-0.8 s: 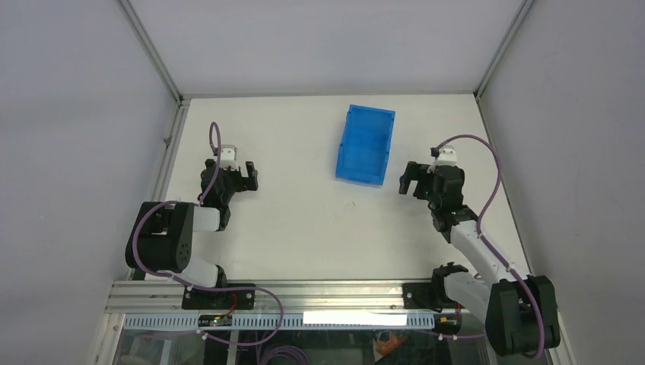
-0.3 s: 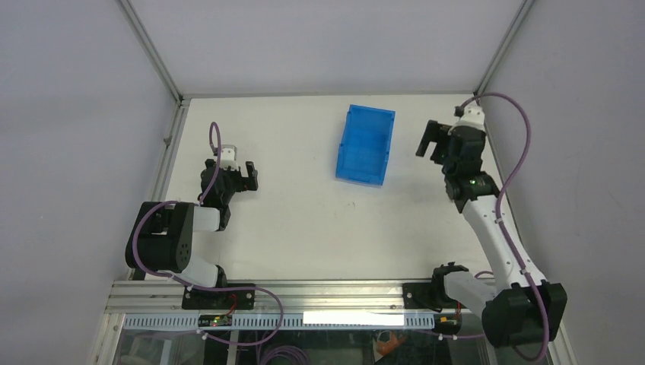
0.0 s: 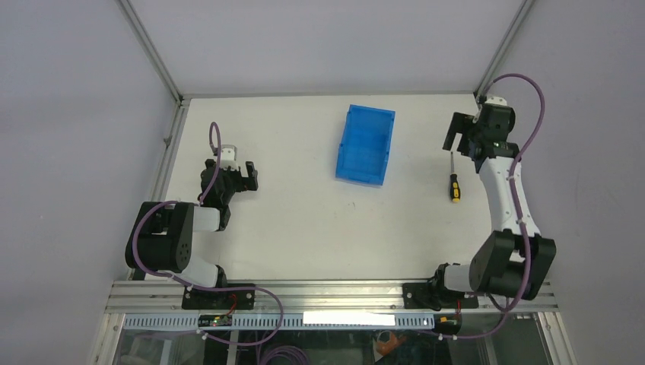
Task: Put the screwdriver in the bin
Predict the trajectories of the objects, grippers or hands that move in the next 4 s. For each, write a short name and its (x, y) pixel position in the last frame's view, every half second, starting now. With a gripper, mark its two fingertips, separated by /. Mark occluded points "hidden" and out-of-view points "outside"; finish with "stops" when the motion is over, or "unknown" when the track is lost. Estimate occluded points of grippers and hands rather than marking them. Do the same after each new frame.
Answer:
yellow and black screwdriver: (453, 180) (453, 180) (438, 170) (412, 152) (386, 133) (368, 139) (360, 149) (356, 153) (355, 153)
robot's right gripper: (450, 143)/(480, 150) (445, 178)/(470, 182) (455, 183)/(456, 183) (471, 141)/(474, 143) (391, 131)/(396, 132) (360, 148)/(364, 148) (358, 158)/(369, 158) (359, 128)/(386, 127) (449, 136)/(480, 145)

